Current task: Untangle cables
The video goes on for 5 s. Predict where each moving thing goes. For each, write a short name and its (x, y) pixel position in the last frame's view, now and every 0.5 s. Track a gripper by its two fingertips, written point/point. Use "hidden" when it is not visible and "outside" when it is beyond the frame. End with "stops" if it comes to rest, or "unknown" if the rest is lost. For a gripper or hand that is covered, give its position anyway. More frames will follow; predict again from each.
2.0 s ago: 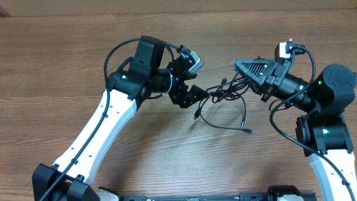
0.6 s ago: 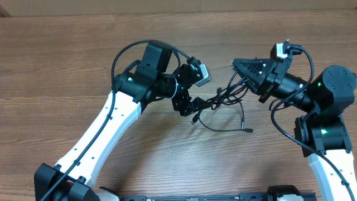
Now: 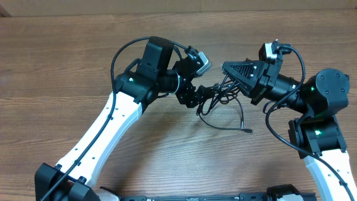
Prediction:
black cable with silver plug: (221, 96) (216, 90) (221, 102) (218, 105) (213, 102) (214, 98) (210, 92) (203, 90) (187, 84) (171, 80) (178, 80)
thin black cable: (223, 107) (221, 104) (221, 109) (219, 113) (215, 116) (214, 113) (212, 109) (208, 105) (199, 98) (191, 89) (195, 94)
black USB cable: (224, 98) (220, 95) (221, 105) (221, 107) (219, 104) (219, 103) (217, 102) (214, 102) (211, 100) (212, 112) (211, 109)
robot's left gripper: (203, 76)/(214, 94) (180, 69)/(198, 73) (133, 74)/(148, 66) (134, 75)/(158, 67) (177, 85)/(190, 99) (179, 80)/(200, 96) (167, 67)/(194, 71) (146, 84)/(172, 81) (121, 97)/(145, 86) (99, 105)/(119, 88) (128, 87)/(143, 71)
robot's right gripper: (223, 68)/(223, 68) (223, 69)/(223, 69) (222, 69)/(222, 69) (222, 68)/(222, 68) (216, 61)/(216, 61) (217, 58)/(217, 58) (216, 62)/(216, 62) (215, 66)/(215, 66) stops

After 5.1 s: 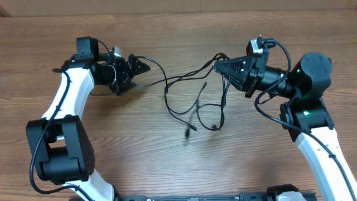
black cable with silver plug: (180, 80) (168, 75) (161, 73) (175, 89) (186, 104) (185, 107) (176, 115) (179, 113) (183, 114) (186, 114) (187, 112)
thin black cable: (195, 95) (195, 89) (195, 93) (201, 99) (205, 104) (204, 105) (195, 112) (196, 111) (200, 112) stops
black USB cable: (211, 108) (215, 106) (218, 106) (219, 107) (221, 107) (219, 109) (212, 120) (215, 115) (219, 114) stops
robot's left gripper: (135, 84)/(149, 68) (116, 81)/(125, 62) (101, 81)/(107, 60) (103, 104)/(116, 86) (115, 111)/(132, 104) (114, 95)/(134, 93) (100, 79)/(131, 79) stops
robot's right gripper: (215, 67)/(215, 67) (226, 68)/(226, 68) (229, 67)/(229, 67) (229, 66)/(229, 66) (229, 66)/(229, 66) (226, 67)/(226, 67) (213, 88)/(213, 88) (221, 79)/(221, 79) (206, 87)/(229, 90) (212, 84)/(241, 86) (216, 79)/(244, 80)

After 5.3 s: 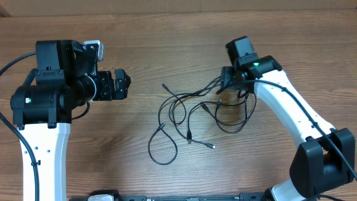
black USB cable: (222, 114) (222, 114) (223, 114) (223, 114) (223, 114) (223, 114) (223, 114) (223, 114) (222, 114) (218, 116) (215, 117)
robot's right gripper: (226, 81)/(245, 82) (243, 84)/(253, 83) (247, 83)/(247, 83) (242, 85)/(247, 84) (242, 88)/(243, 87) (240, 89)/(245, 88) (236, 83)/(246, 80) (237, 78)/(244, 76) (241, 76)/(241, 76) (239, 84)/(239, 84) (238, 55)/(238, 55)

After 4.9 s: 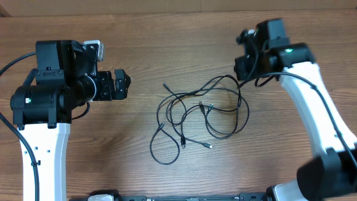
black cable with silver plug: (189, 111) (189, 111) (189, 111) (188, 111) (187, 111) (185, 111) (179, 115) (178, 118) (180, 119) (181, 118) (182, 117)
thin black cable: (201, 109) (201, 109) (201, 109) (201, 109) (199, 109) (197, 109) (193, 109) (193, 111) (196, 113) stops
black USB cable: (215, 117) (215, 117) (215, 117) (215, 117) (213, 117) (210, 116) (205, 117) (206, 120) (210, 124) stops
robot's right gripper: (236, 69)/(236, 69) (234, 64)/(249, 59) (225, 107)/(246, 103) (224, 115)/(241, 113) (228, 115)/(228, 114) (212, 85)/(212, 85) (179, 87)/(179, 87) (199, 103)/(199, 103) (193, 113)/(213, 96) (199, 85)/(220, 71) (202, 81)/(220, 70)

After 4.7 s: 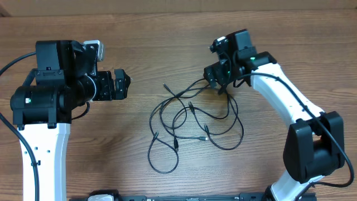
black cable with silver plug: (182, 117) (182, 117) (182, 117) (181, 118) (181, 118) (188, 111) (199, 91) (224, 51) (242, 55) (251, 36) (292, 55)
thin black cable: (196, 113) (196, 113) (196, 113) (196, 114) (196, 114) (199, 110) (201, 103) (204, 93) (214, 112) (209, 108) (209, 108)
black USB cable: (210, 124) (210, 124) (210, 124) (210, 124) (210, 124) (208, 119) (208, 115) (209, 111) (206, 111) (202, 114) (202, 114)
robot's right gripper: (206, 77)/(227, 66) (201, 87)/(215, 77) (202, 86)/(209, 82) (206, 84)/(206, 84) (205, 84)/(206, 83) (206, 84)/(206, 84) (215, 37)/(215, 37) outside outside outside outside

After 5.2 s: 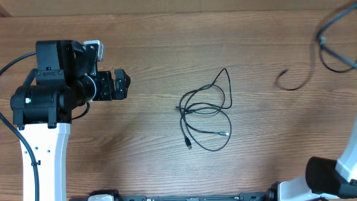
black cable with silver plug: (308, 63) hidden hidden hidden hidden (356, 120) (356, 120) (356, 120) (356, 120) (356, 120) hidden
thin black cable: (209, 108) (209, 108) (209, 108) (209, 108) (209, 108) (209, 108) (209, 108) (209, 108) (209, 108) (215, 92) (229, 58)
black USB cable: (202, 114) (202, 114) (202, 114) (202, 114) (202, 114) (202, 114) (202, 114) (202, 114) (202, 114) (207, 111) (219, 104)
robot's right gripper: outside outside outside outside outside outside outside (274, 48)/(295, 63) (214, 69)/(238, 71) (227, 85)/(227, 85) (254, 0)/(254, 0)

